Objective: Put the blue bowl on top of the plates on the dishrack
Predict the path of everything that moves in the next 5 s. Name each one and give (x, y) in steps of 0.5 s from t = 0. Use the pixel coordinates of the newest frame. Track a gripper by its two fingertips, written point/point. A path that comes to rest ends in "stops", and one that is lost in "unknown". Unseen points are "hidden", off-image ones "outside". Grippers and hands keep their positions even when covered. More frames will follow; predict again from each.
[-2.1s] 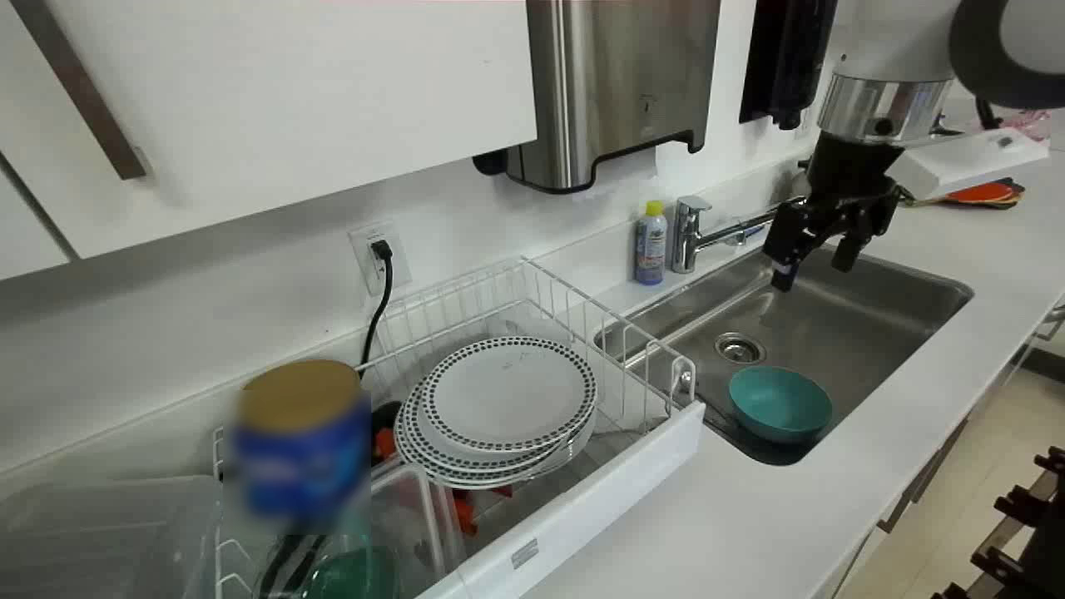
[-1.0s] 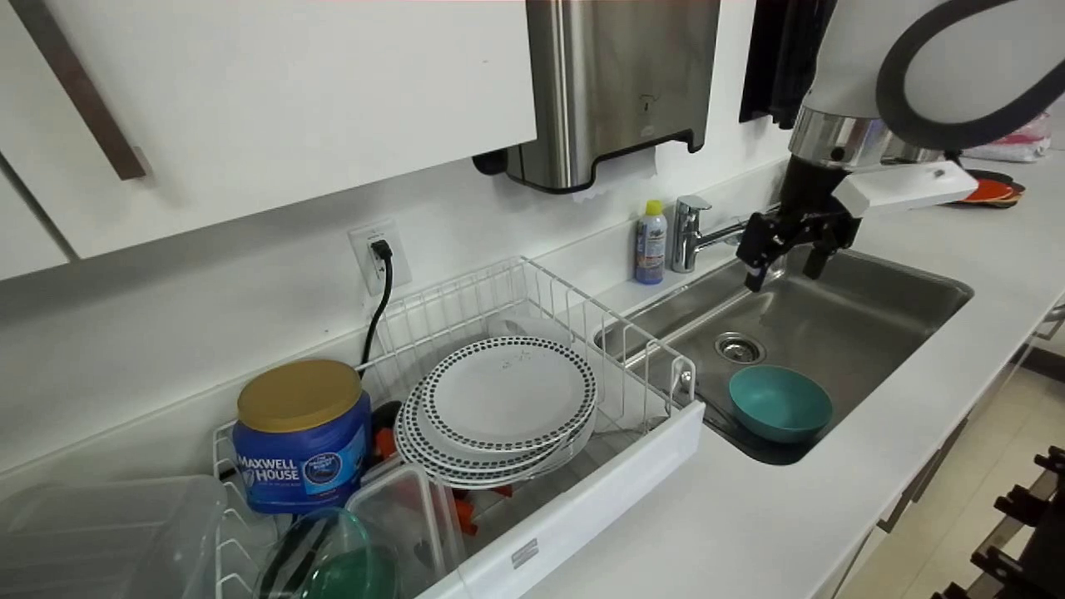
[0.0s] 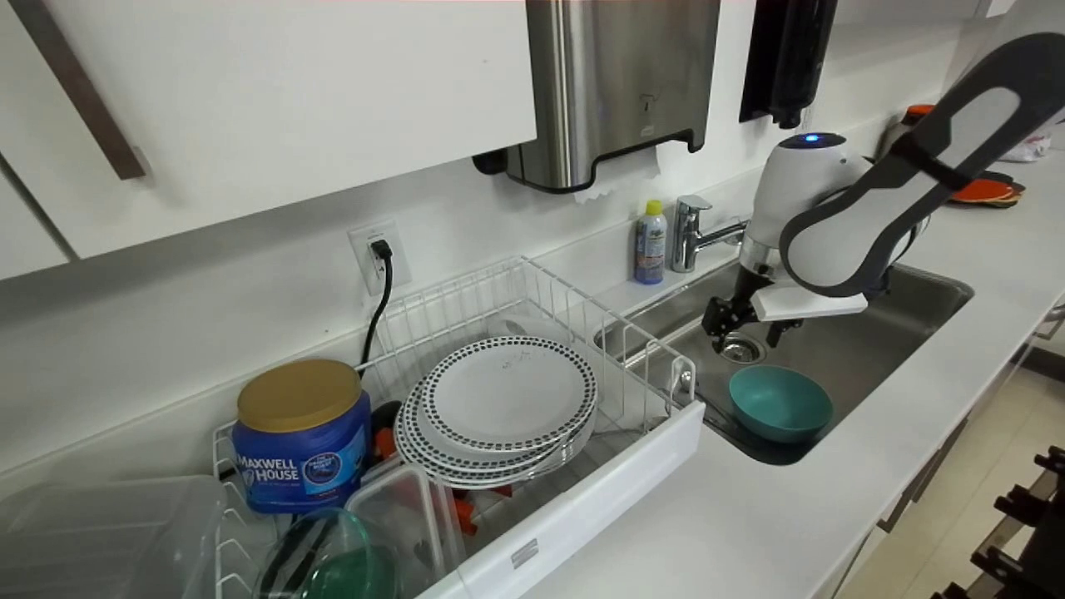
teal blue bowl: (780, 404) (780, 404) (780, 404) (780, 404) (780, 404) (780, 404) (778, 402) (770, 392) (762, 382) (771, 355) (771, 319)
gripper: (767, 343)/(718, 348) (775, 337)/(728, 347) (809, 327)/(772, 346) (809, 331)/(774, 351) (813, 337)/(785, 359) (810, 353)/(790, 376) (792, 368)/(777, 386) (780, 375)/(777, 379) (783, 364)/(781, 365) (802, 335)/(800, 336) (806, 304)/(804, 305)

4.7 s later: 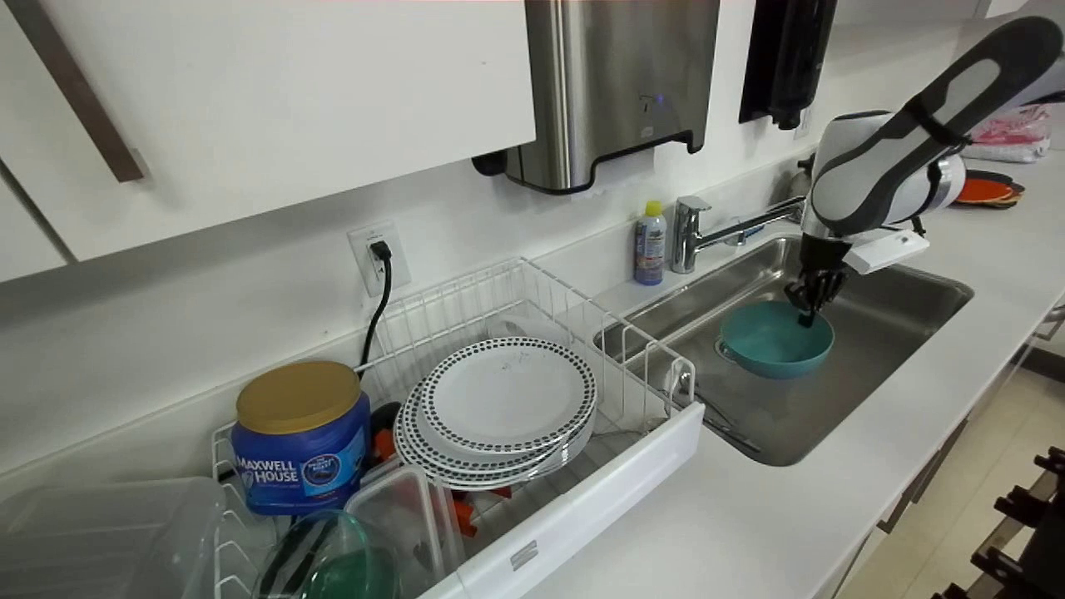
teal blue bowl: (777, 339) (767, 302) (766, 290) (760, 269) (739, 246) (708, 254) (661, 284) (617, 303) (576, 310) (542, 331) (513, 362)
gripper: (807, 323)/(805, 323) (802, 283)/(800, 283) (800, 259)/(798, 260) (794, 258)/(792, 259) (778, 225)/(776, 225) (744, 239)/(742, 240) (687, 274)/(685, 275) (671, 280)/(669, 280) (624, 296)/(622, 296) (597, 315)/(594, 315) (564, 352)/(561, 353)

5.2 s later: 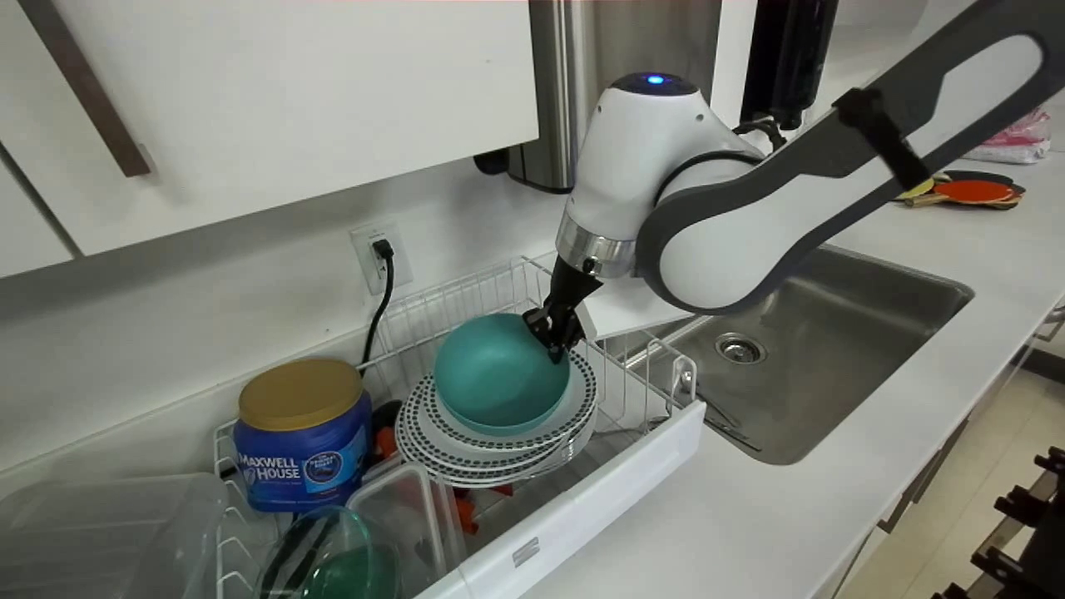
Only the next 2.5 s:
gripper: (557, 356)/(554, 357) (547, 358)/(544, 359) (552, 353)/(525, 360) (559, 317)/(503, 328) (583, 289)/(526, 296) (637, 253)/(582, 262)

